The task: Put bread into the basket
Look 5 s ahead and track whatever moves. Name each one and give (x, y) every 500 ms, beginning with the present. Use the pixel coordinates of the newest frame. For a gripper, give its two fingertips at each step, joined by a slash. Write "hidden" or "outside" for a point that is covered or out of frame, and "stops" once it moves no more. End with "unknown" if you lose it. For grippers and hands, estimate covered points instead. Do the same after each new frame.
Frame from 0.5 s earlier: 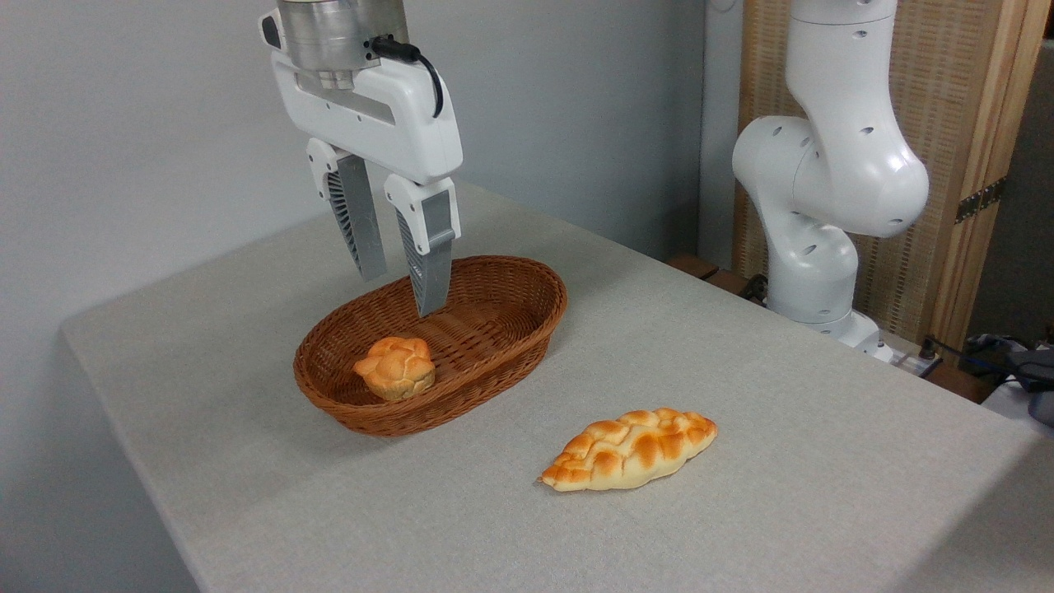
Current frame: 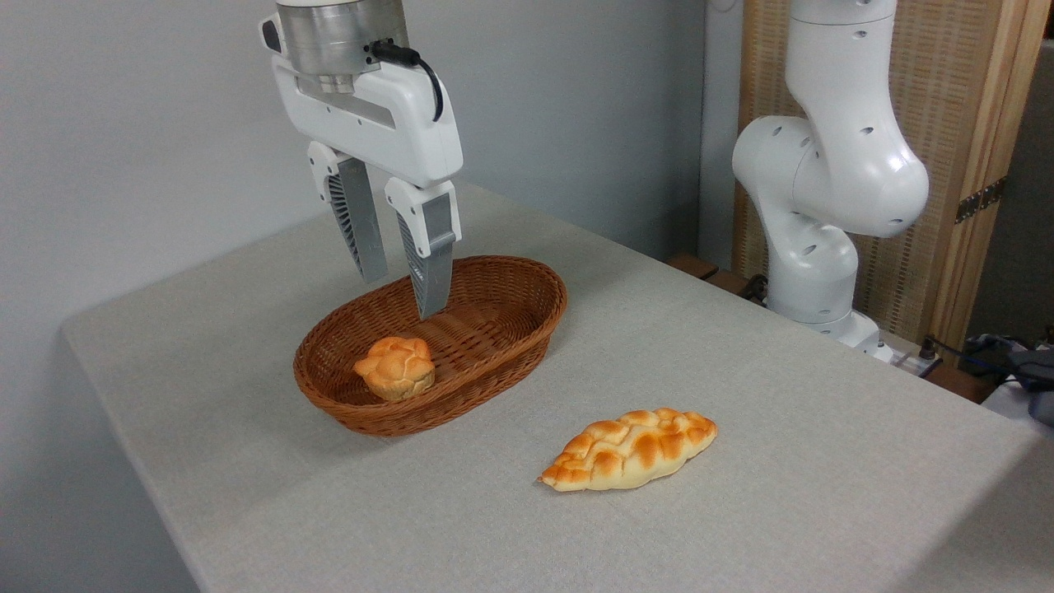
braided golden bread loaf: (629, 450) (629, 450) (629, 450) (629, 450) (629, 449) (627, 448) (626, 444) (602, 405) (519, 315) (454, 290) (443, 286)
robot gripper: (372, 280)/(430, 316) (470, 328)/(510, 366) (567, 376)/(591, 416) (625, 418)/(639, 460) (622, 446)/(640, 489) (620, 454)/(637, 492) (621, 452)/(632, 475) (597, 407)/(609, 428) (518, 316)/(528, 336) (457, 290)/(467, 308) (446, 288)/(457, 306)

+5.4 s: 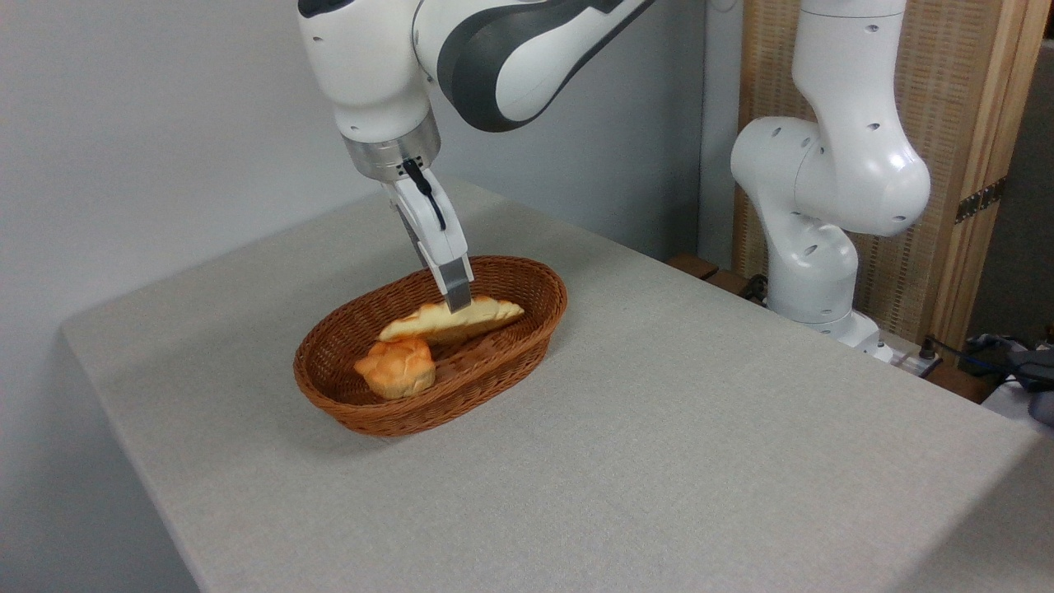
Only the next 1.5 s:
robot gripper: (440, 280)/(461, 310) (418, 264)/(451, 306) (357, 270)/(417, 308) (356, 272)/(413, 308)

